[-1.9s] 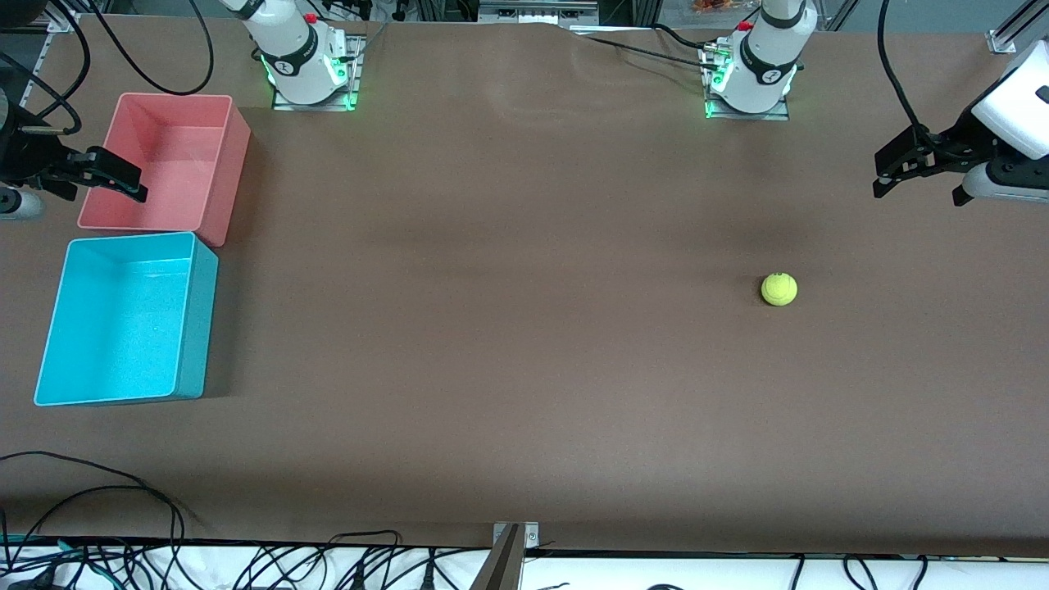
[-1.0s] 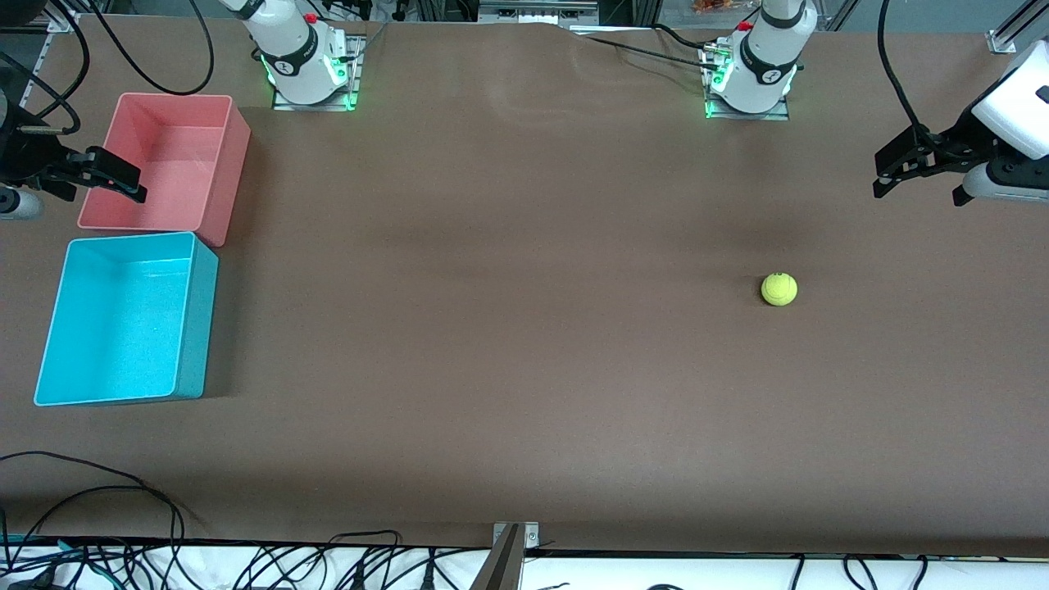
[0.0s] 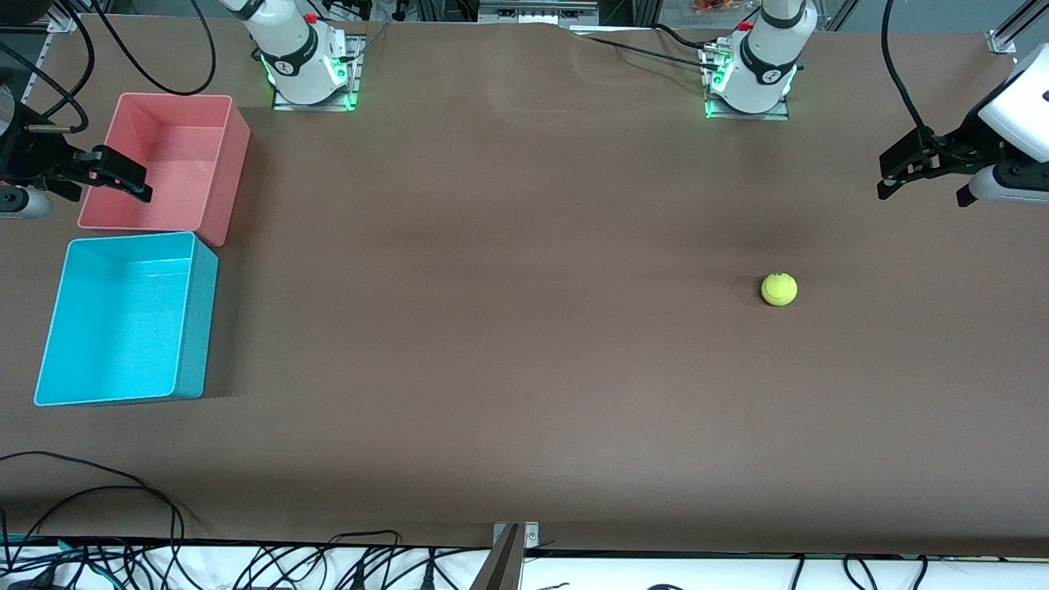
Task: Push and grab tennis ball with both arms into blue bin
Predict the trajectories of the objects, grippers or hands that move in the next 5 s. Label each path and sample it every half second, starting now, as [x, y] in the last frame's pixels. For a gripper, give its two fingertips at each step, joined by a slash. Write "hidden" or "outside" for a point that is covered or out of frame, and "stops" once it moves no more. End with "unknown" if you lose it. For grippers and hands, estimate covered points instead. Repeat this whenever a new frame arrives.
robot's left gripper: [883, 192]/[956, 199] [889, 206]/[959, 211] [889, 206]/[960, 211] [895, 211]/[963, 216] [871, 235]/[933, 241] [832, 253]/[886, 265] [812, 258]/[860, 276] [812, 259]/[854, 286] [806, 264]/[835, 298] [808, 276]/[821, 296] [818, 286]/[818, 287]

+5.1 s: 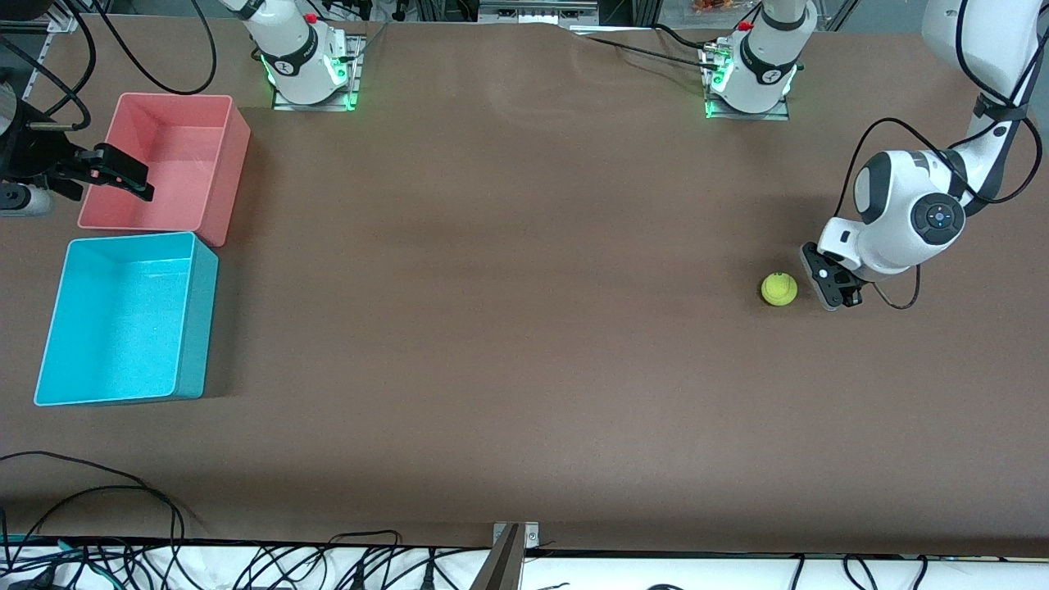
yellow tennis ball: [779, 288] [779, 288] [779, 288] [759, 286] [661, 273] [554, 253] [465, 234] [393, 215] [339, 203] [302, 196] hidden
robot's left gripper: [819, 287]/[819, 287] [816, 294]/[816, 294] [812, 296]/[812, 297] [788, 294]/[788, 294] [702, 292]/[702, 292] [736, 300]/[736, 300] [742, 300]/[743, 300] [768, 292]/[768, 292] [815, 240]/[816, 240] [870, 184]/[885, 192] [866, 152]/[911, 166]
robot's right gripper: [83, 194]/[148, 195] [83, 194]/[148, 195] [83, 194]/[148, 195] [83, 194]/[148, 195] [83, 194]/[148, 195] [83, 194]/[148, 195] [115, 166]/[178, 164] [189, 176]/[243, 171] [256, 193]/[302, 187] [275, 183]/[318, 177] [270, 190]/[311, 181]

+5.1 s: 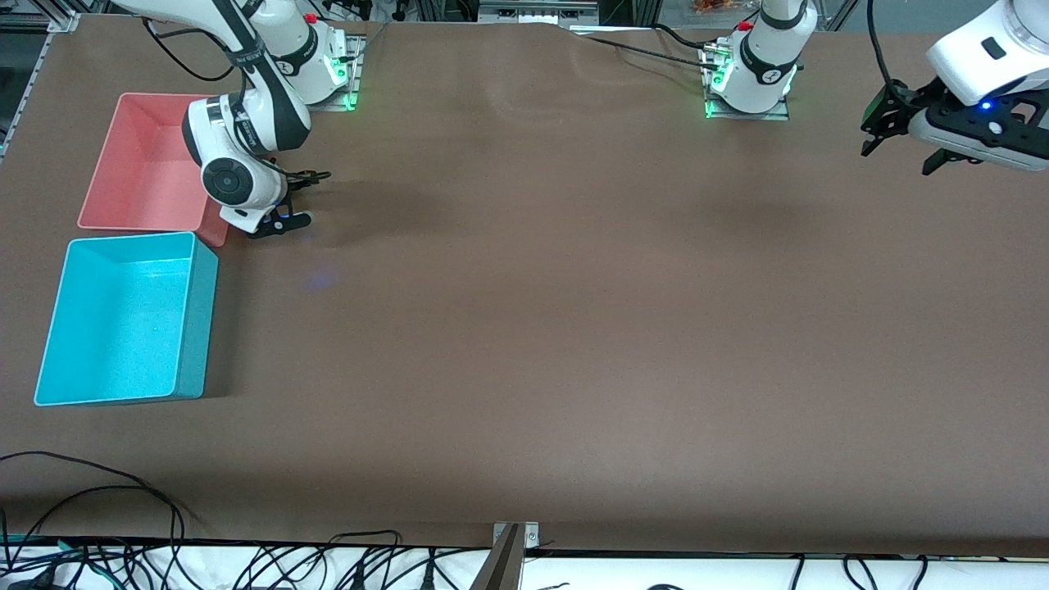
yellow tennis ball: hidden [277, 175] [272, 174] [270, 174] hidden hidden [165, 263] [160, 266] [177, 270] [183, 278] [184, 279]
robot's left gripper: [868, 150]/[923, 167] [870, 147]/[941, 157] [854, 178]/[921, 181] [849, 180]/[915, 184] [849, 181]/[915, 184] [867, 188]/[934, 190] [863, 202]/[930, 204] stops
robot's right gripper: [268, 191]/[308, 181] [255, 188]/[296, 178] [251, 180]/[291, 174] [257, 180]/[285, 177] [228, 203]/[260, 199] [154, 234]/[187, 226] [153, 265]/[183, 253] [154, 265]/[182, 254] [158, 265]/[195, 250] [141, 269]/[181, 254] [105, 273]/[153, 254]

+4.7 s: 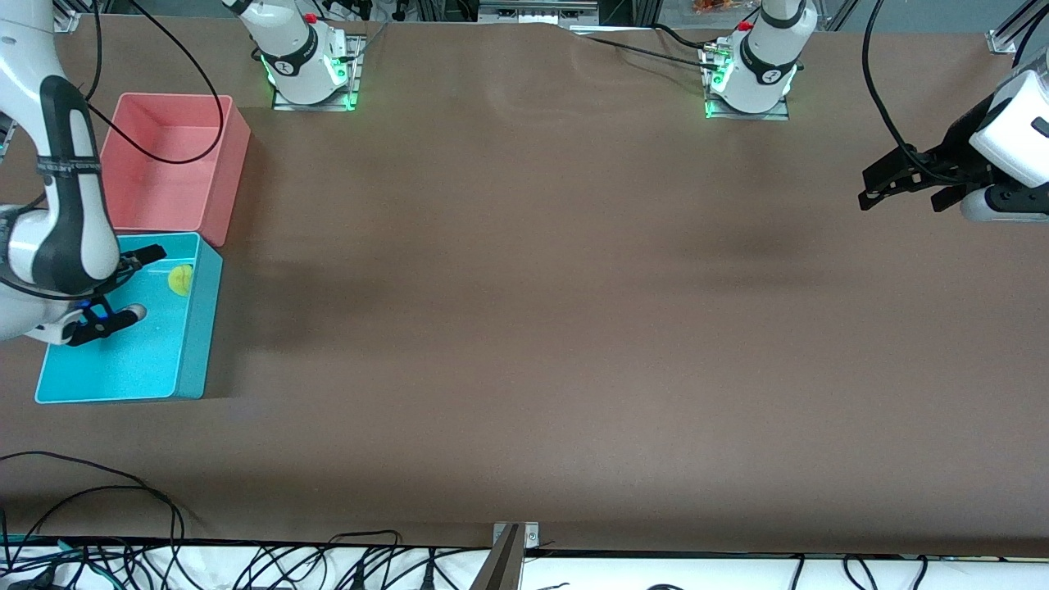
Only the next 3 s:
robot's right gripper: [121, 266]/[164, 250] [107, 285]/[158, 264] [107, 317]/[159, 293] [83, 279]/[143, 258] [101, 211]/[161, 199] [107, 194]/[170, 184] [111, 193]/[174, 187]

